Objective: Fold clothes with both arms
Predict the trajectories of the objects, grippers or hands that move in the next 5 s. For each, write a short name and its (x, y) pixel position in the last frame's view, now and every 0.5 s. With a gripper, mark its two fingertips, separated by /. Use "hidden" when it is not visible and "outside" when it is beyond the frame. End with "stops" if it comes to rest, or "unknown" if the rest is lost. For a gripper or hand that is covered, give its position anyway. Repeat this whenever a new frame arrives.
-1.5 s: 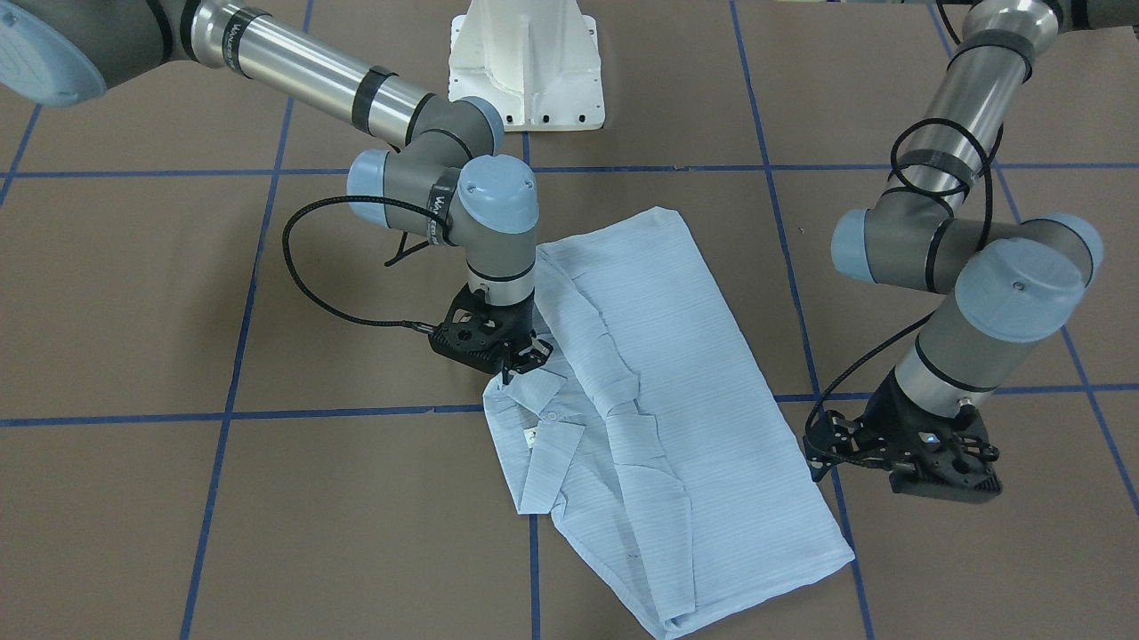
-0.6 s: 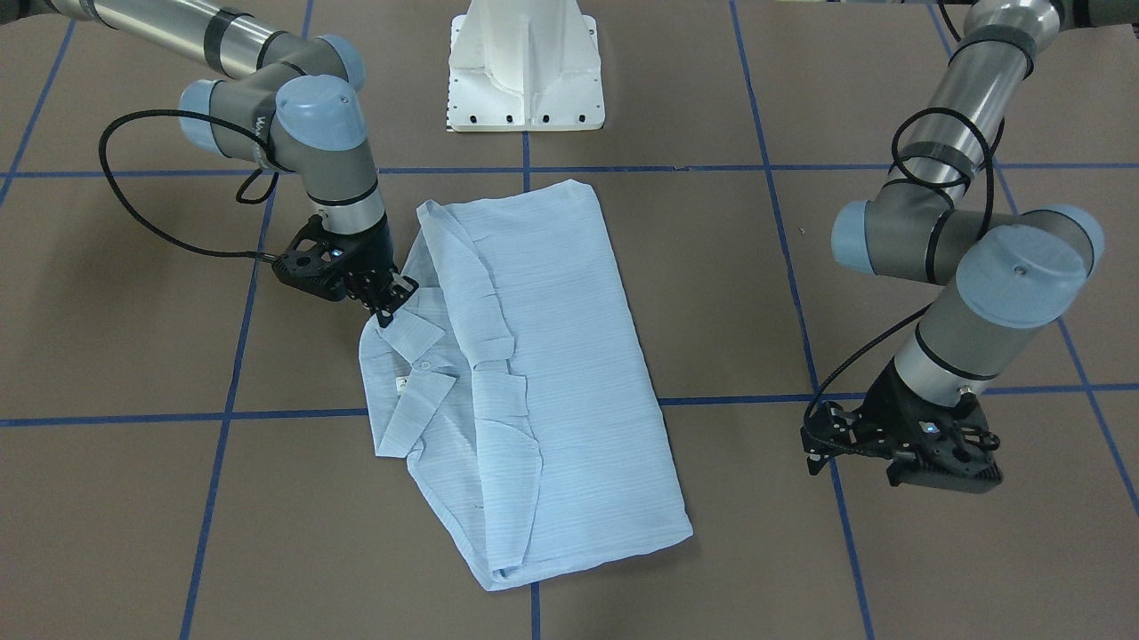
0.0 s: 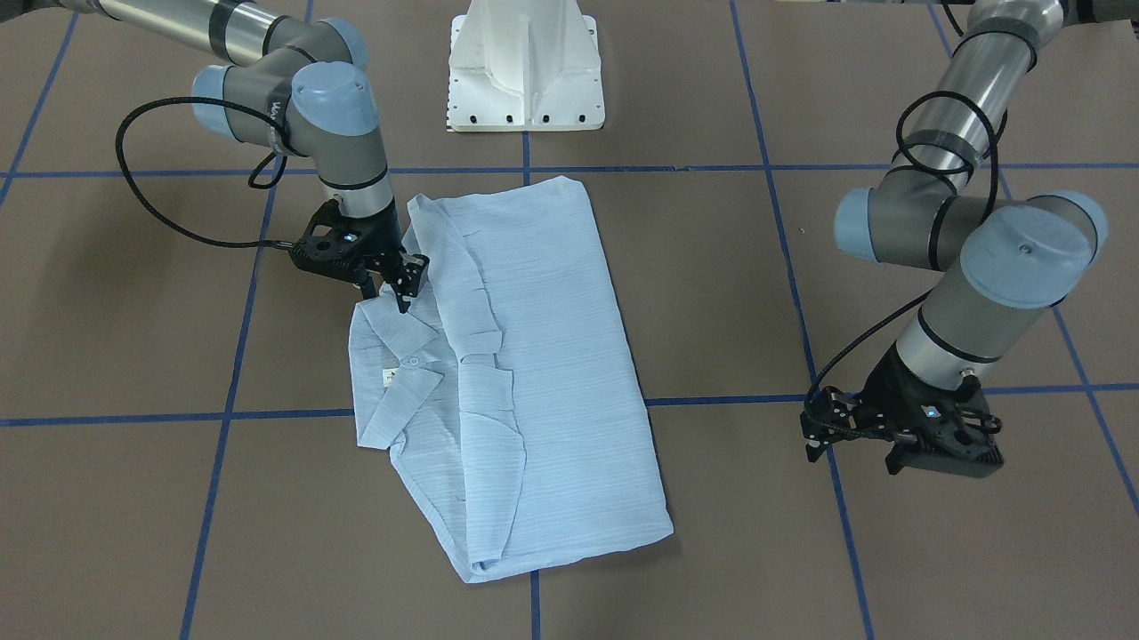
robot's left gripper: (885, 469)/(812, 456) (879, 463)/(807, 450) (874, 461)/(803, 448) (872, 460)/(801, 448) (872, 460)/(801, 447) (869, 459)/(798, 446) (867, 458)/(796, 445) (865, 458)/(794, 445) (859, 456)/(789, 442) stops
robot's right gripper: (403, 311)/(374, 303) (479, 287)/(417, 283) (500, 254)/(440, 258) (477, 253)/(421, 264) (471, 253)/(416, 264) (464, 259)/(409, 269) (412, 283)/(353, 295) (348, 280)/(284, 292) (420, 296)/(356, 309) (454, 309)/(393, 321) (441, 307)/(381, 318)

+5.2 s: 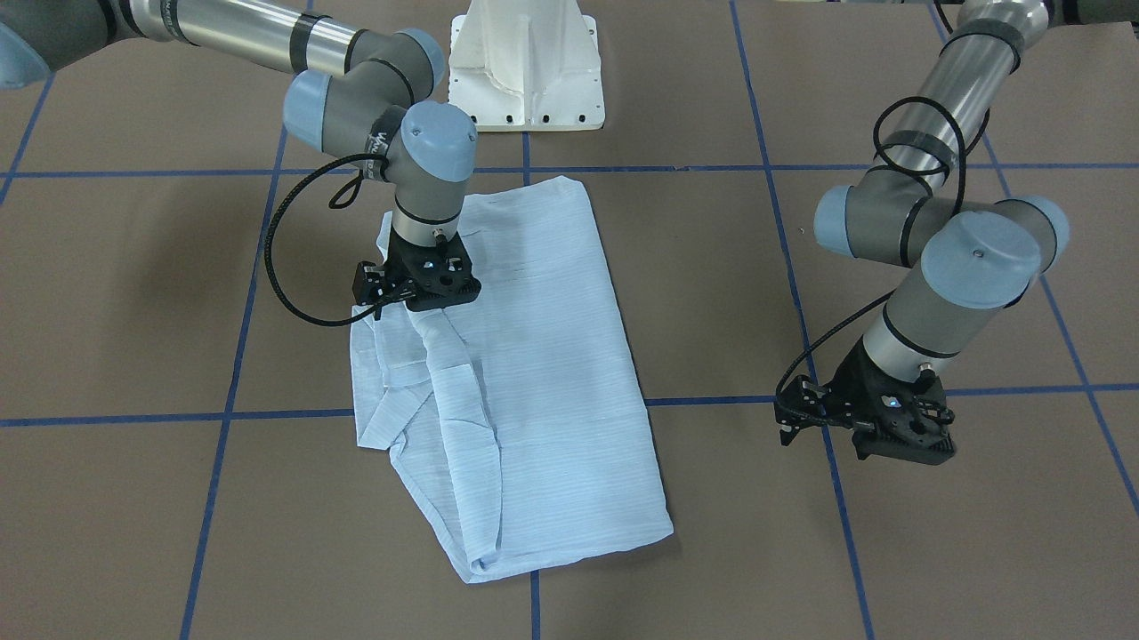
robot's left gripper: (855, 454)/(785, 440) (854, 454)/(785, 440) (852, 452)/(782, 438) (776, 391)/(712, 378) (663, 272)/(606, 264) (624, 225)/(571, 223) (605, 212)/(563, 211) (589, 207)/(566, 206) (586, 204)/(567, 203) (584, 201)/(566, 199) (578, 199)/(570, 198)
robot's right gripper: (438, 307)/(378, 317) (393, 327)/(331, 341) (279, 350)/(208, 370) (317, 344)/(244, 361) (344, 336)/(273, 345) (352, 330)/(282, 337) (356, 327)/(287, 335) (357, 327)/(288, 335) stops

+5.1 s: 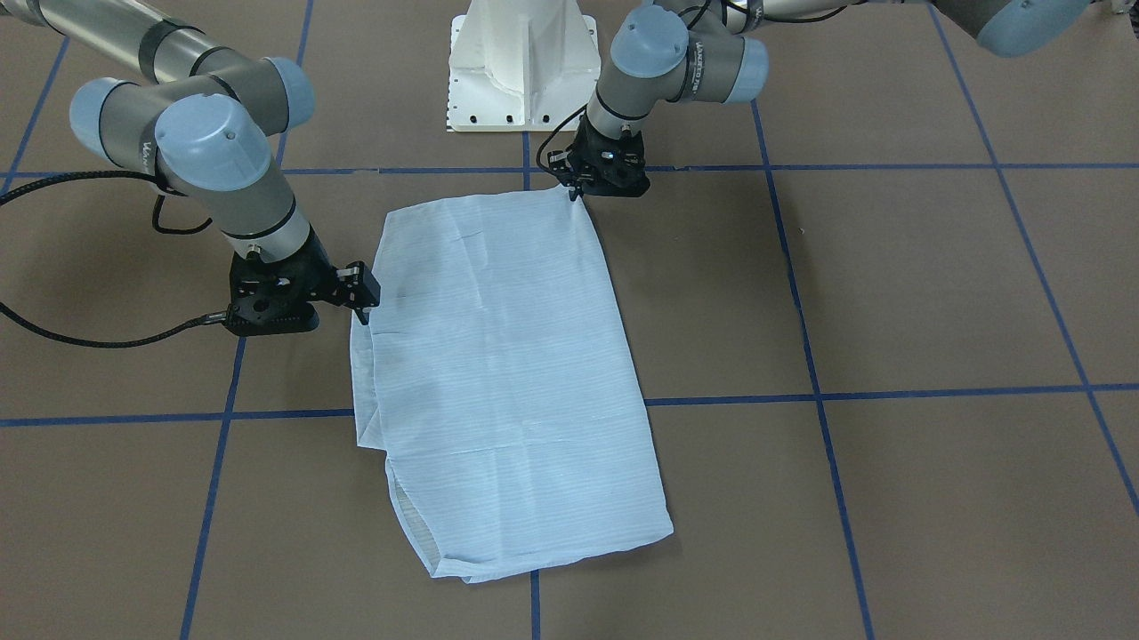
light blue shirt: (507, 377) (507, 377) (507, 377) (507, 377) (507, 377) (507, 377) (507, 376) (507, 373) (508, 335) (509, 316) (510, 321)
robot's left gripper: (576, 198)/(572, 198) (574, 194)/(573, 194) (571, 191)/(570, 191) (570, 190)/(569, 190) (570, 190)/(570, 190) (569, 189)/(569, 189) (569, 188)/(568, 188) (567, 182)/(566, 181) (565, 147)/(564, 147) (573, 103)/(572, 103) (595, 136)/(594, 135)
robot's right gripper: (364, 320)/(296, 325) (398, 250)/(341, 238) (441, 212)/(398, 190) (441, 211)/(406, 186) (449, 220)/(417, 196) (452, 224)/(424, 202) (449, 220)/(439, 212) (450, 213)/(449, 213) (458, 173)/(457, 173) (459, 105)/(459, 104) (464, 139)/(464, 139)

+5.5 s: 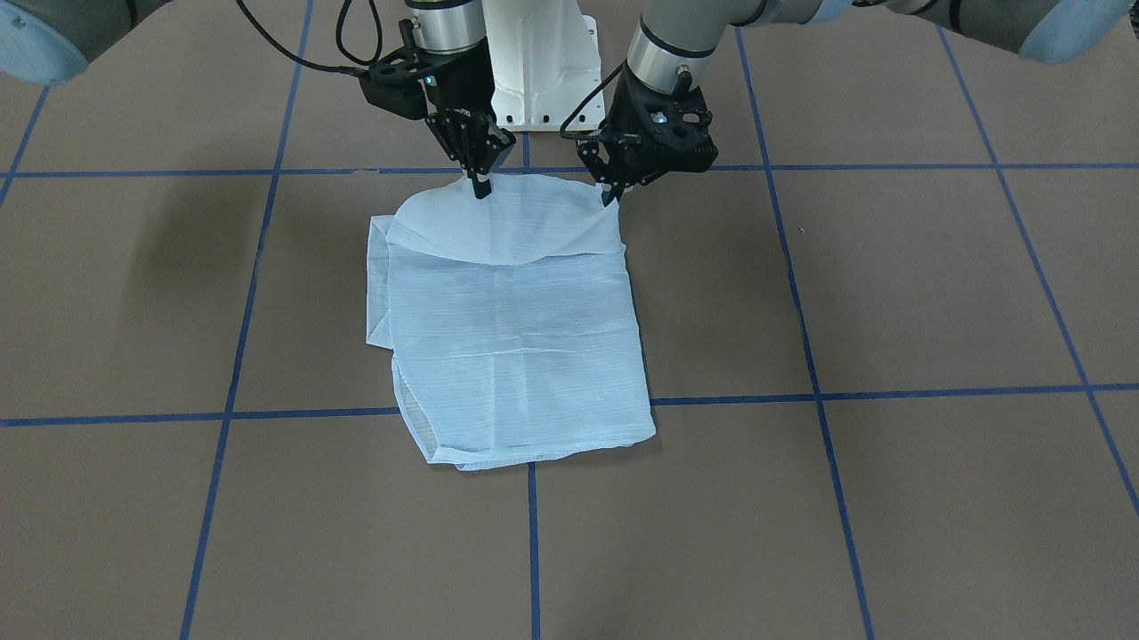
light blue shirt: (511, 325) (512, 345) (513, 360) (514, 364) stops
robot's left gripper: (609, 205)/(608, 205) (618, 295)/(617, 295) (628, 372)/(627, 372) (634, 408)/(634, 408) (678, 417)/(645, 415) (767, 402)/(697, 387) (813, 373)/(742, 353) (923, 354)/(845, 327) (1067, 338)/(983, 311) outside/(1123, 288) outside
robot's right gripper: (482, 198)/(482, 198) (496, 309)/(496, 308) (490, 395)/(489, 394) (492, 426)/(491, 425) (501, 427)/(475, 417) (528, 403)/(462, 389) (484, 393)/(414, 389) (287, 373)/(203, 383) (114, 325)/(22, 343) outside outside

